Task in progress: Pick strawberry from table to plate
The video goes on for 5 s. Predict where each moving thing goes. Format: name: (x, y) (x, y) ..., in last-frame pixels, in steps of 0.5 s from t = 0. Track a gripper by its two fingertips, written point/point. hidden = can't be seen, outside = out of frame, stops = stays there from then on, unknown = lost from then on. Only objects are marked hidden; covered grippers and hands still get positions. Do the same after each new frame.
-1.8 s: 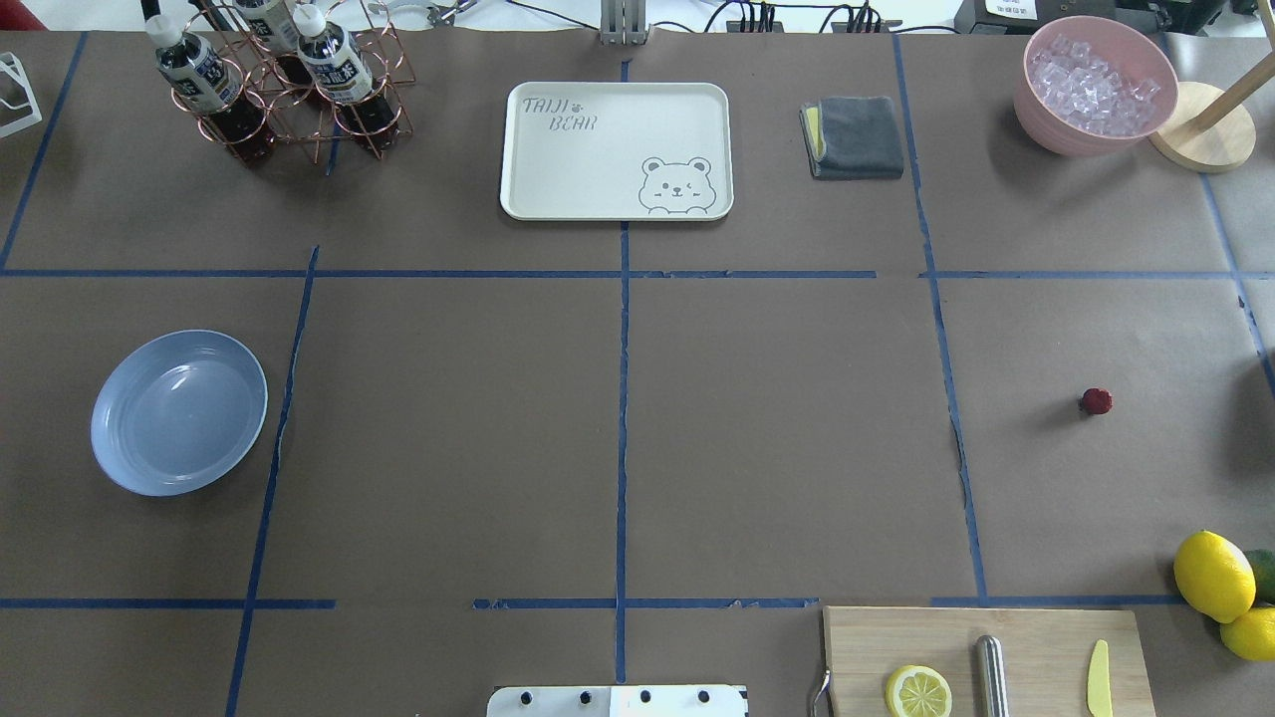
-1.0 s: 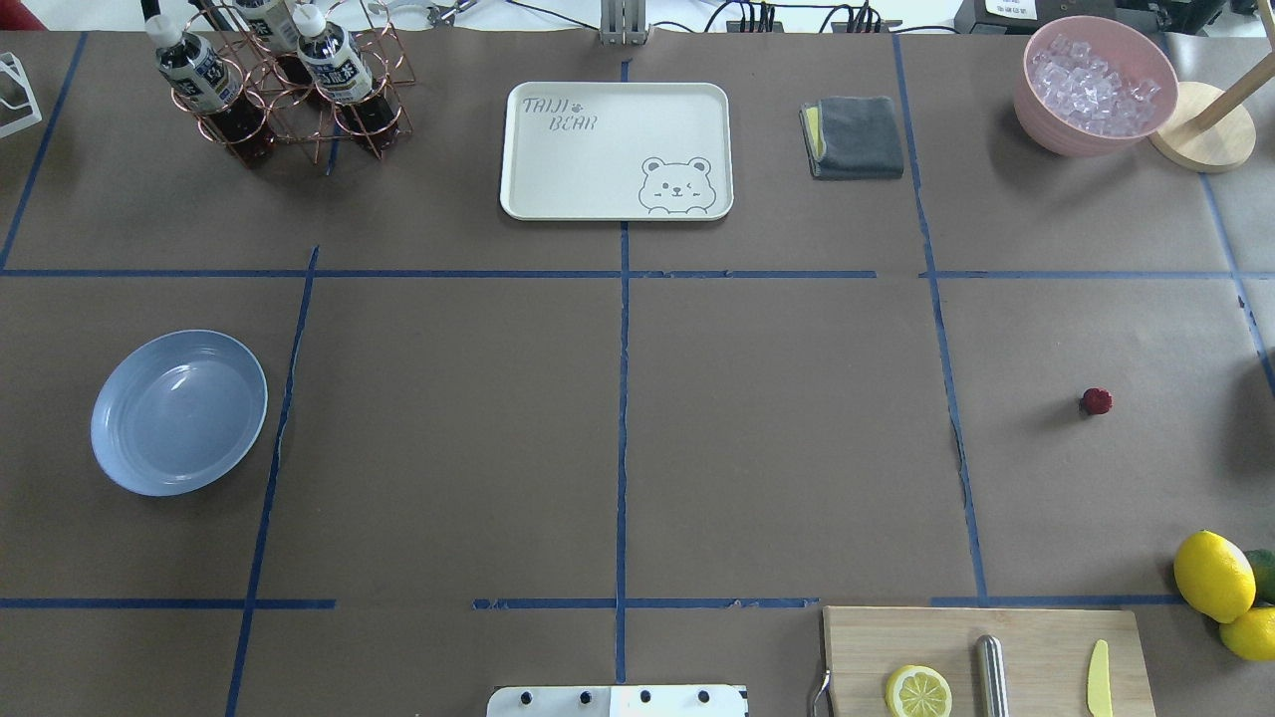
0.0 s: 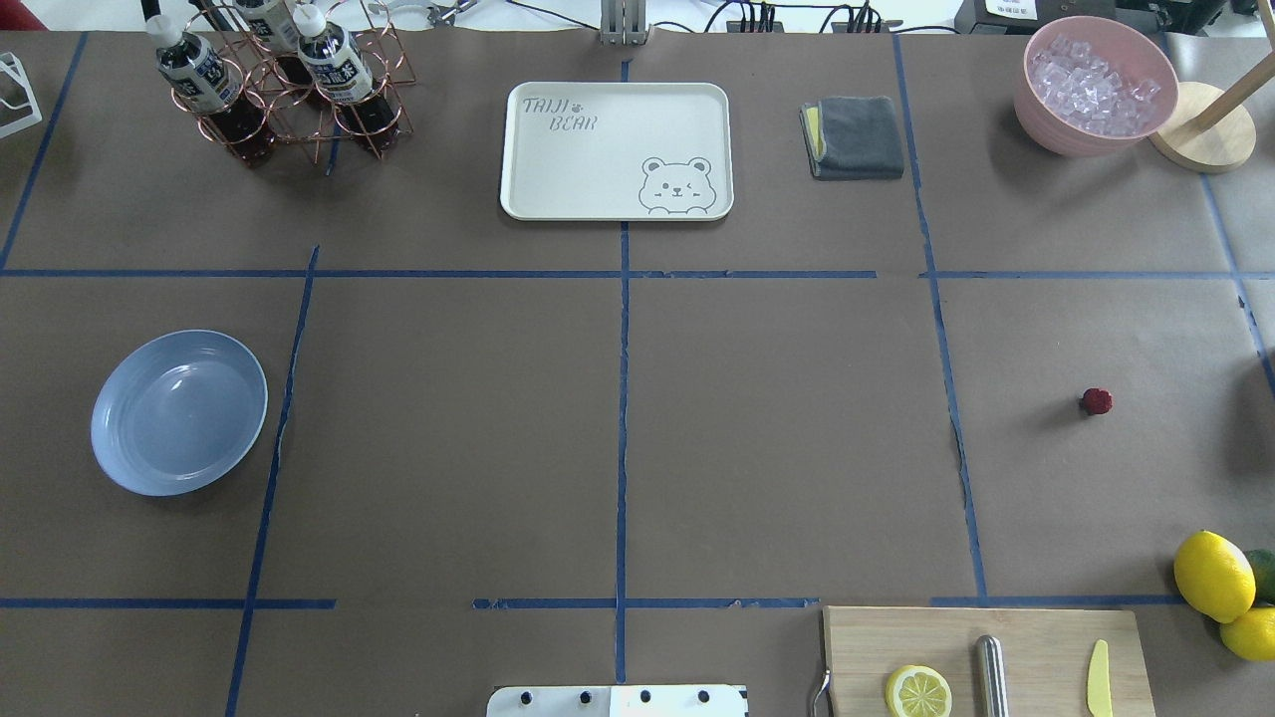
blue plate: (179, 412) (179, 412) (179, 412) (189, 416) (209, 415) (306, 360) (416, 360) (522, 396) (615, 427) stops
robot's left gripper: outside outside/(16, 280) (56, 338)/(97, 350) (119, 383)/(141, 389) (142, 391)/(144, 392) (213, 350)/(215, 350) (412, 314)/(414, 314) (517, 376)/(520, 377) (536, 402)/(538, 403) (535, 402)/(546, 404) (434, 317)/(496, 338)

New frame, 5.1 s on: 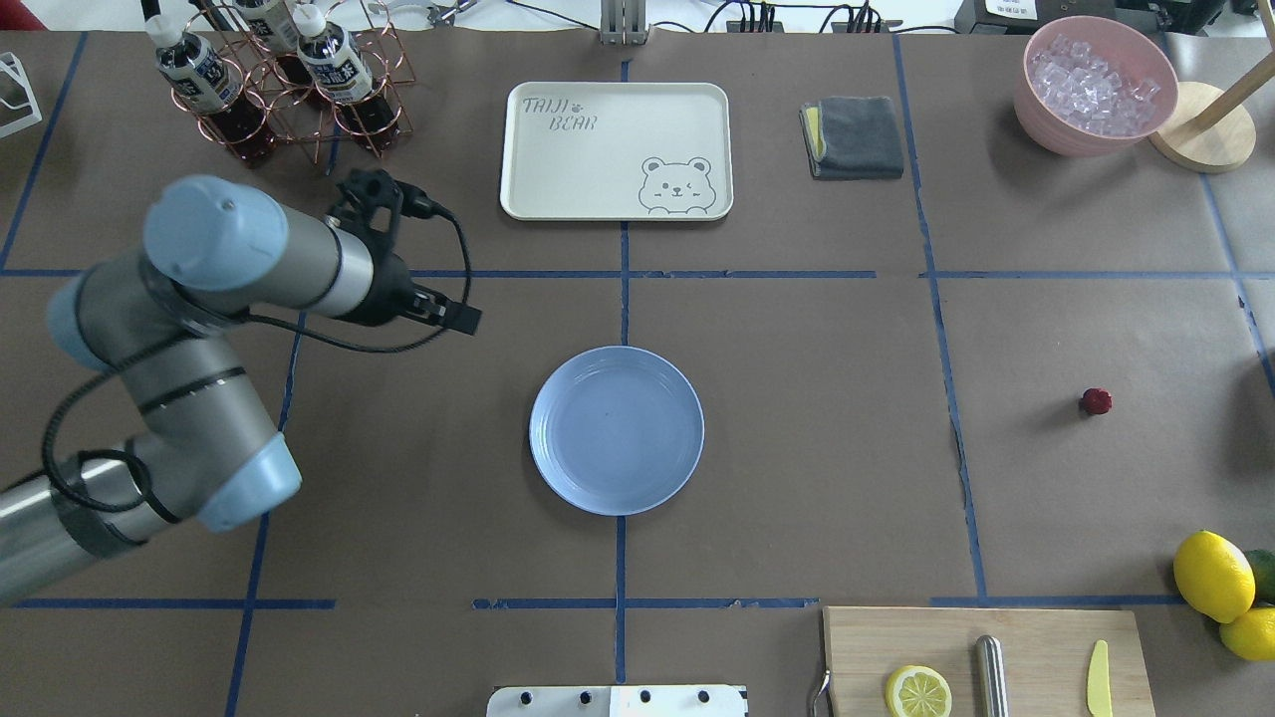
red strawberry: (1096, 402) (1096, 402) (1096, 402) (1096, 402) (1096, 402) (1057, 389) (981, 363) (905, 336) (763, 333) hidden hidden
robot's left gripper: (409, 297)/(472, 321) (87, 124)/(161, 164) outside outside stops
robot's right gripper: outside outside (1218, 283)/outside (1143, 353)/(1215, 342) (1093, 406)/(1163, 396) (1066, 401)/(1122, 392) (1073, 396)/(1096, 392) (936, 342)/(959, 340) (724, 334)/(751, 335) (613, 383)/(639, 385) (597, 412)/(622, 414)

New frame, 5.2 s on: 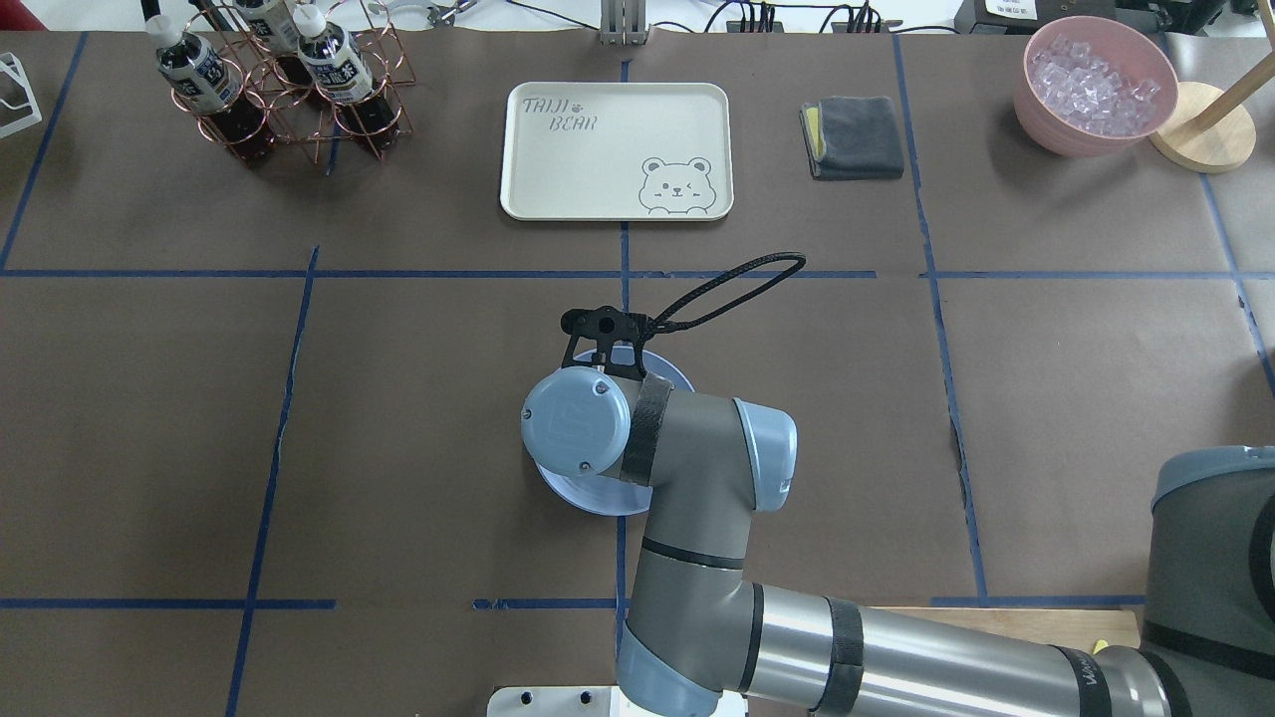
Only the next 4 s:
robot's right gripper: (604, 415)/(629, 417) (608, 418)/(635, 420) (593, 384)/(658, 388) (790, 236)/(871, 227) (1133, 218)/(1219, 204) outside outside outside outside

